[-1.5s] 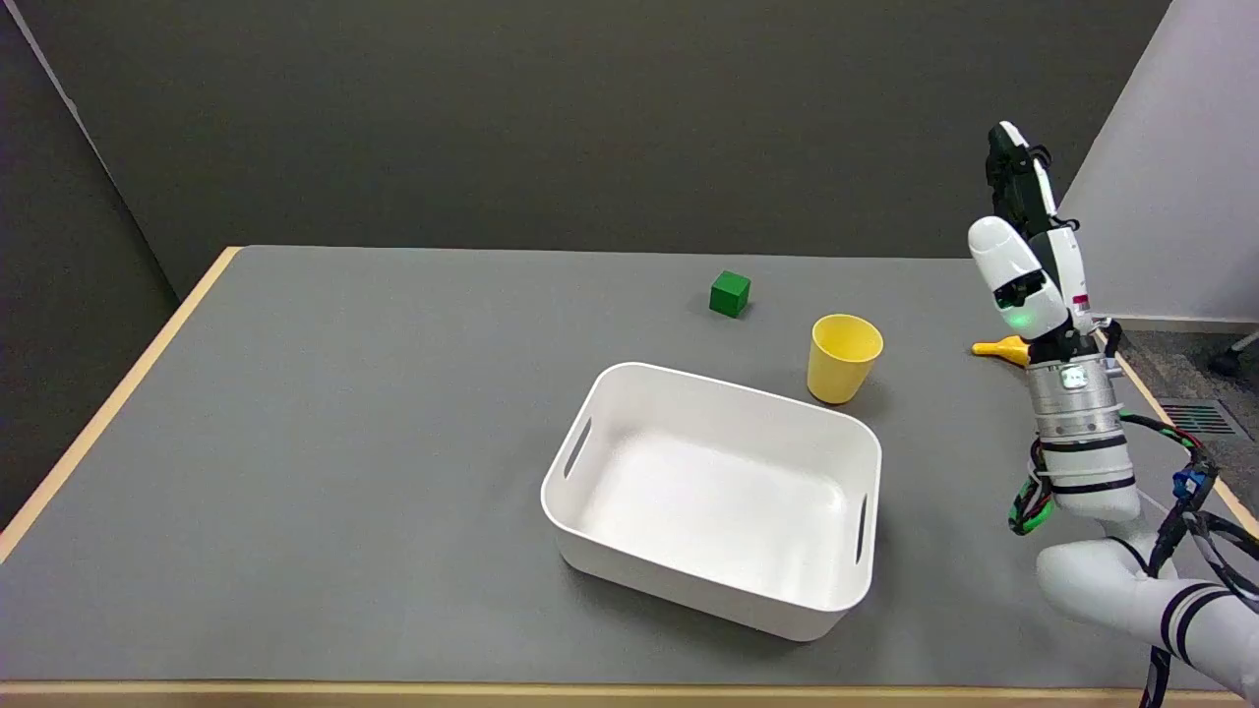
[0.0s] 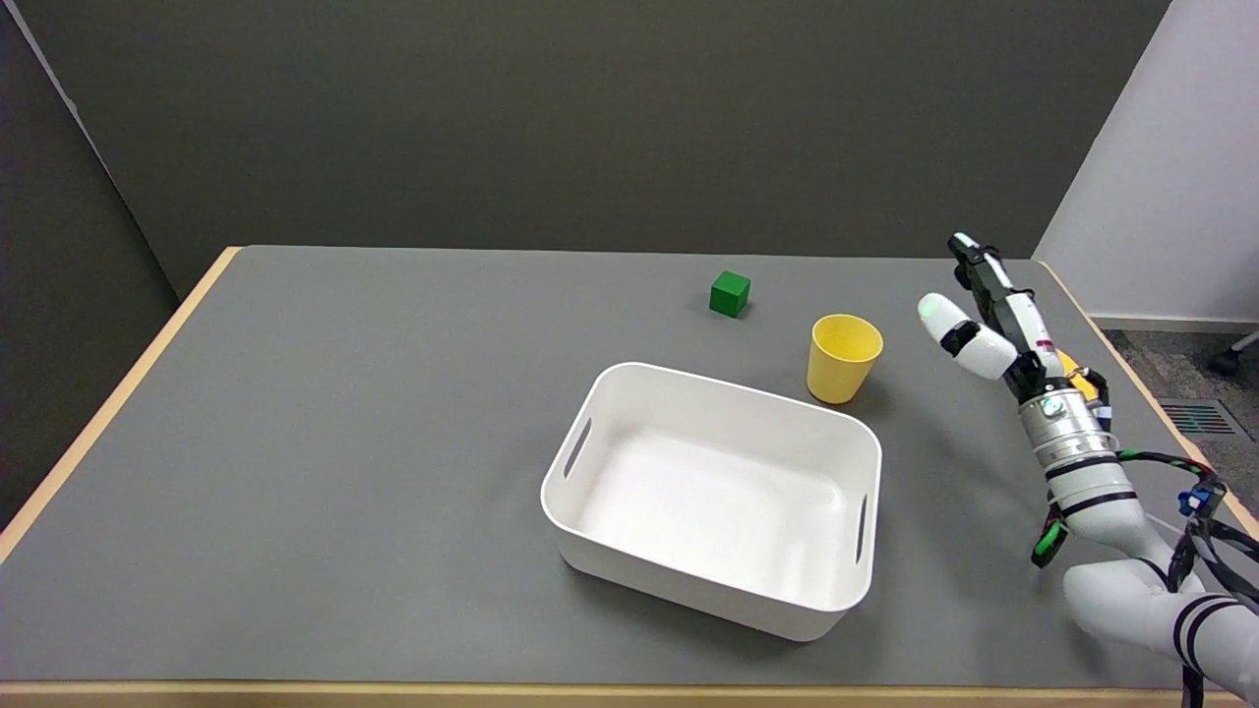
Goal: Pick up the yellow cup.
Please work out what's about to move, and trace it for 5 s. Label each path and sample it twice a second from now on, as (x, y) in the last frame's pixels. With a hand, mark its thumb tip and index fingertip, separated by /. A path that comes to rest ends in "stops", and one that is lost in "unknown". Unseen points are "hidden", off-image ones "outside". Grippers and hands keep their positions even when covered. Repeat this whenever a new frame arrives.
robot hand: (926, 299)/(954, 236) (903, 309)/(925, 254) (880, 320)/(895, 273) (859, 329)/(867, 288) (848, 332)/(847, 293) (847, 332)/(838, 299) (846, 328)/(838, 301) (824, 348)/(834, 301) (820, 348)/(832, 301) (817, 349)/(832, 297) (821, 346)/(838, 285)

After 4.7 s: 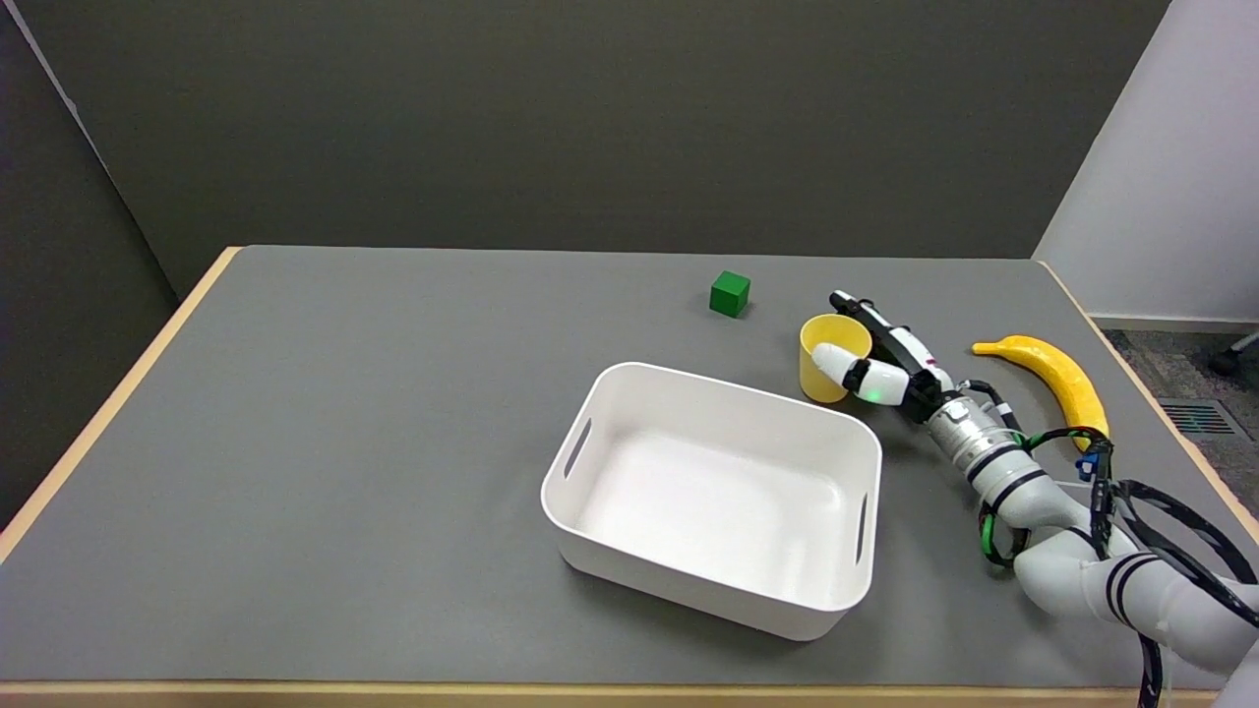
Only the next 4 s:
yellow cup: (832, 358) (833, 358) (833, 358) (828, 360) (817, 361) (813, 360) (809, 365) (820, 333) (832, 301)
robot hand: (816, 350)/(832, 295) (824, 344)/(842, 278) (825, 343)/(843, 271) (816, 348)/(831, 279) (801, 362)/(820, 288) (794, 369)/(817, 291) (791, 368)/(808, 313) (805, 338)/(822, 282) (818, 309)/(838, 246)

